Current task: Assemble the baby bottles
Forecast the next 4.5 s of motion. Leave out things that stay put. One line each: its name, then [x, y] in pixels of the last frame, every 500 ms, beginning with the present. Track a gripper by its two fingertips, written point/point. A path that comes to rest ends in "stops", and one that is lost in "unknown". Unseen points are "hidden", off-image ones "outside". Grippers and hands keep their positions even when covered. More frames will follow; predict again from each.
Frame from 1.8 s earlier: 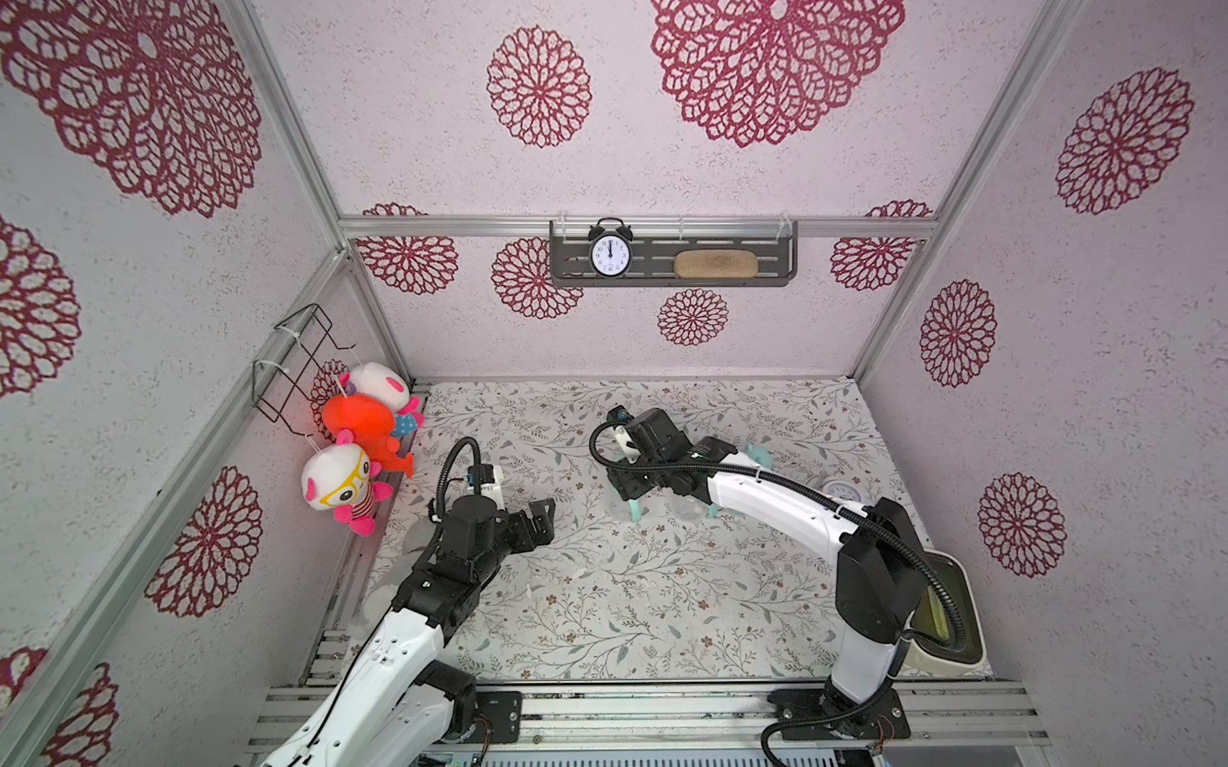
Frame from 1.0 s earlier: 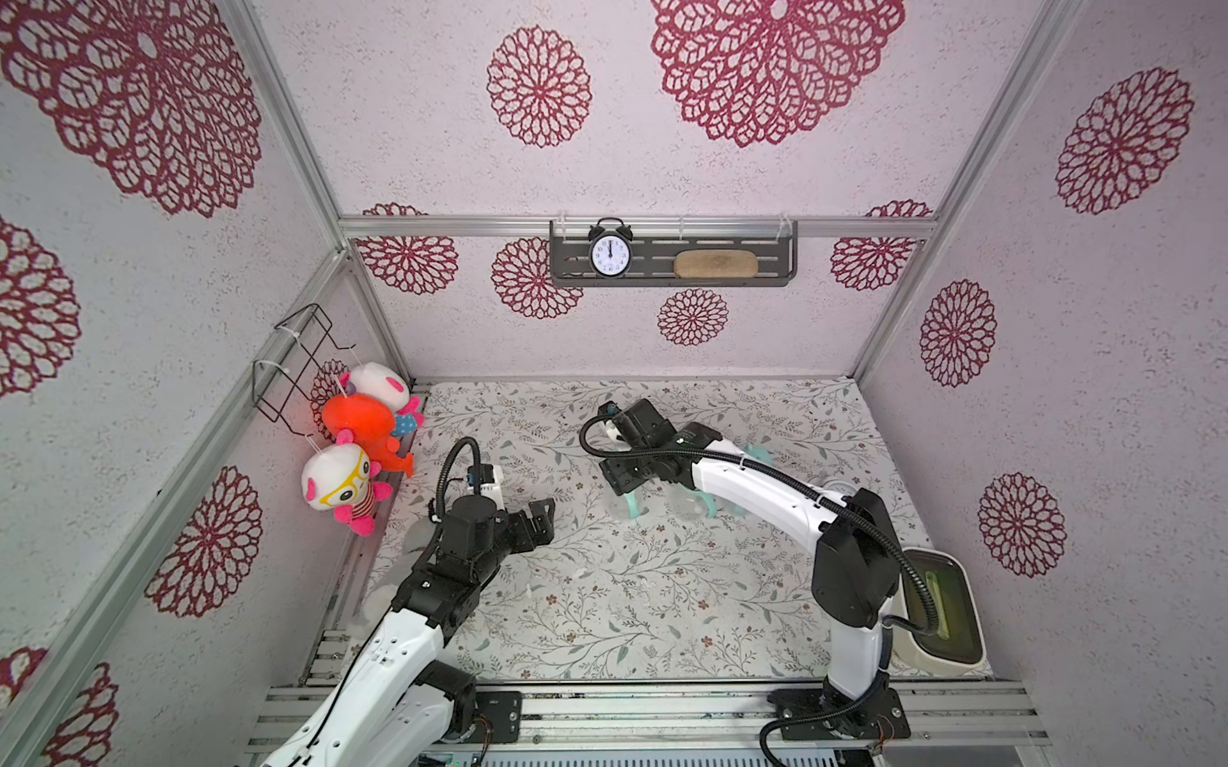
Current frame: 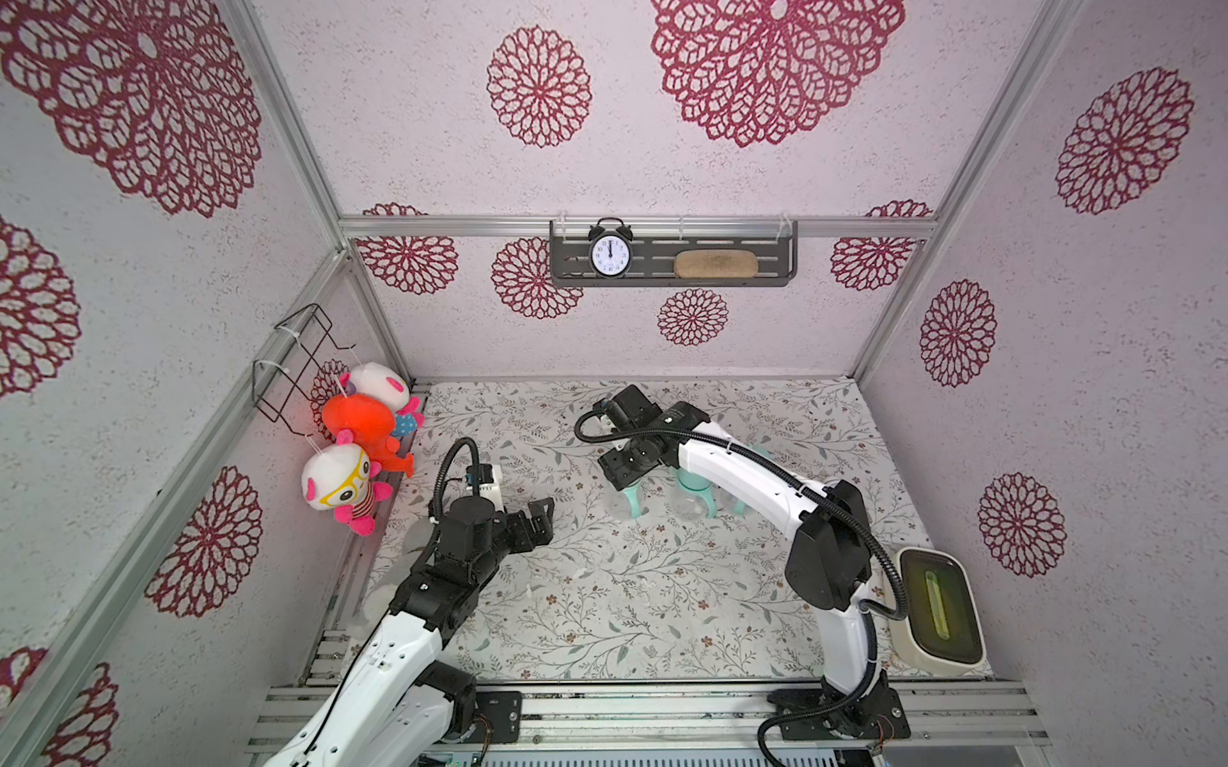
robot's left gripper: [505, 510]/[551, 502] [505, 510]/[551, 502] [505, 510]/[551, 502] [505, 510]/[551, 502] [502, 502]/[550, 495] [476, 480]/[530, 479] [435, 485]/[489, 477] [442, 481]/[493, 475] [441, 474]/[491, 470] [434, 476]/[483, 470]
robot's right gripper: [610, 476]/[637, 458] [611, 474]/[640, 456] [614, 475]/[645, 457] [610, 476]/[645, 454] [620, 459]/[661, 434] [715, 475]/[768, 456] [781, 510]/[840, 510] [807, 510]/[864, 520] [817, 505]/[871, 520] [811, 495]/[862, 508]

